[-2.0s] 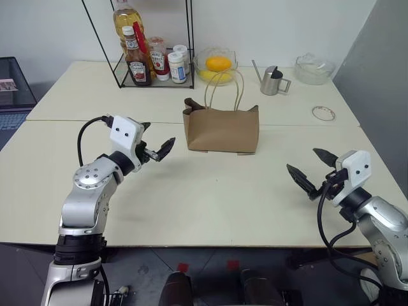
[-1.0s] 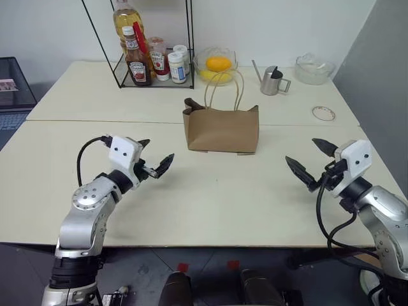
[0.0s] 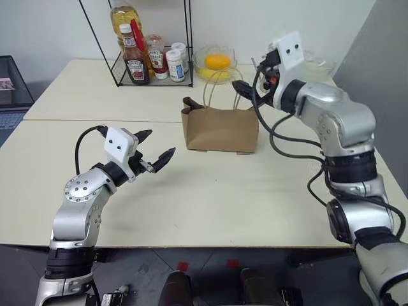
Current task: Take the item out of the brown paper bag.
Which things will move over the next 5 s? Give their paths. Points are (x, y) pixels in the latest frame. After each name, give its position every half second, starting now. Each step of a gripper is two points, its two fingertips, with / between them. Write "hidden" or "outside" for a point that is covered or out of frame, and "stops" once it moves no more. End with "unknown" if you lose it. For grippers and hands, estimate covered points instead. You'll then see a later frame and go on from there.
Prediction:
brown paper bag: (221, 127) (219, 126) (217, 126) (215, 126) (213, 126) (209, 124) (204, 119) (200, 115) (189, 123) (185, 129) (186, 129)
left gripper: (152, 130)/(176, 148) (154, 129)/(177, 147) (149, 115)/(172, 133) (153, 115)/(175, 133) (156, 117)/(177, 136) (155, 127)/(174, 146) (148, 140)/(167, 159) (140, 153)/(159, 171) (141, 152)/(160, 171) stops
right gripper: (258, 69)/(231, 82) (245, 71)/(219, 87) (240, 71)/(215, 87) (235, 66)/(215, 83) (227, 66)/(213, 78) (213, 65)/(205, 74) (200, 60)/(195, 65) (187, 54)/(185, 57) (176, 62)/(174, 64) (171, 73)/(169, 76) (174, 73)/(172, 78)

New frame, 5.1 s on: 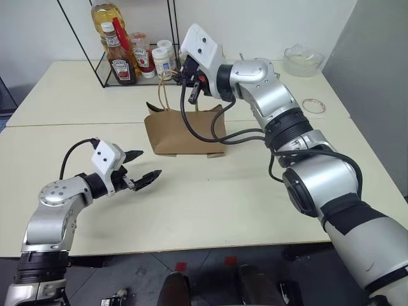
brown paper bag: (186, 129) (188, 131) (189, 131) (194, 130) (197, 129) (197, 131) (197, 143) (194, 168) (196, 167) stops
left gripper: (143, 152)/(162, 170) (149, 143)/(168, 163) (154, 117)/(167, 130) (147, 74)/(149, 77) (160, 85)/(162, 88) (170, 104)/(172, 107) (170, 134)/(172, 138) (169, 165)/(169, 169) (174, 178)/(168, 190) (189, 184)/(176, 209) (185, 188)/(171, 211)
right gripper: (174, 73)/(172, 78) (194, 78)/(184, 99) (228, 125)/(220, 144) (244, 140)/(233, 159) (258, 153)/(247, 172) (266, 153)/(255, 171) (265, 158)/(255, 178) (257, 168)/(248, 188) (245, 183)/(239, 205) (237, 203)/(233, 226) (238, 207)/(234, 230)

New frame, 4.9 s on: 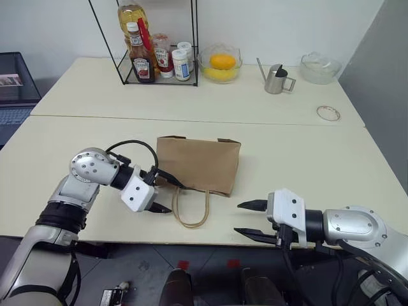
brown paper bag: (198, 166) (196, 167) (197, 166) (200, 162) (204, 156) (203, 161) (203, 161) (203, 161) (200, 161) (198, 161) (196, 160)
left gripper: (186, 188)/(172, 211) (182, 186)/(167, 209) (196, 187)/(182, 210) (201, 180)/(193, 194) (208, 170)/(207, 174) (203, 184)/(201, 187) (203, 185)/(201, 187) (201, 184)/(200, 187) (201, 159)/(200, 161) (200, 144)/(199, 147) (205, 124)/(203, 127)
right gripper: (237, 206)/(233, 229) (240, 212)/(237, 235) (240, 211)/(237, 235) (237, 208)/(236, 230) (233, 205)/(235, 225) (218, 199)/(221, 217) (215, 204)/(219, 219) (209, 208)/(210, 212) stops

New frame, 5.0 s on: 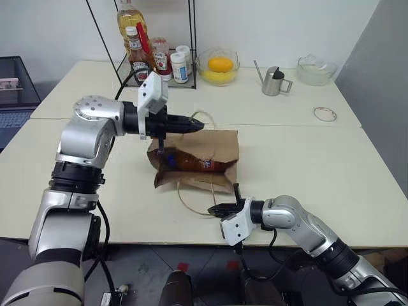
left gripper: (205, 124)/(203, 127) (208, 112)/(208, 114) (213, 110)/(212, 113) (217, 115)/(217, 119) (216, 117)/(215, 120) (212, 114)/(211, 117) (215, 114)/(214, 116) (214, 108)/(213, 111) (214, 101)/(213, 105) (217, 107)/(215, 110) (217, 108)/(217, 112)
right gripper: (207, 209)/(208, 212) (212, 211)/(214, 214) (219, 205)/(221, 217) (240, 209)/(241, 226) (218, 152)/(214, 176) (203, 157)/(202, 179) (197, 149)/(197, 171) (198, 153)/(198, 174) (198, 156)/(199, 175) (196, 151)/(196, 172) (191, 149)/(191, 170)

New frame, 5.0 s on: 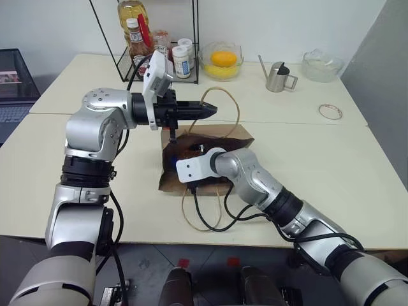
brown paper bag: (203, 159) (202, 156) (201, 152) (201, 151) (203, 147) (204, 145) (206, 146) (207, 145) (208, 143) (205, 131) (200, 128)
orange soda bottle with blue cap: (201, 159) (203, 159) (205, 159) (218, 147) (242, 120) (273, 115) (304, 161) (312, 175) stops
left gripper: (217, 108)/(217, 112) (216, 108)/(215, 111) (215, 108)/(214, 111) (215, 108)/(214, 112) (216, 110)/(215, 113) (217, 110)/(216, 114) (219, 111)/(218, 114) (218, 112)/(217, 115) (219, 105)/(218, 107) (211, 83)/(210, 86) (187, 60)/(201, 87)
right gripper: (191, 149)/(191, 170) (197, 149)/(197, 170) (204, 150)/(203, 170) (219, 135)/(213, 157) (245, 105)/(233, 130) (275, 99)/(262, 125) (301, 148)/(297, 171) (314, 159)/(308, 189) (296, 145)/(283, 178) (267, 126)/(252, 161) (265, 124)/(251, 159)

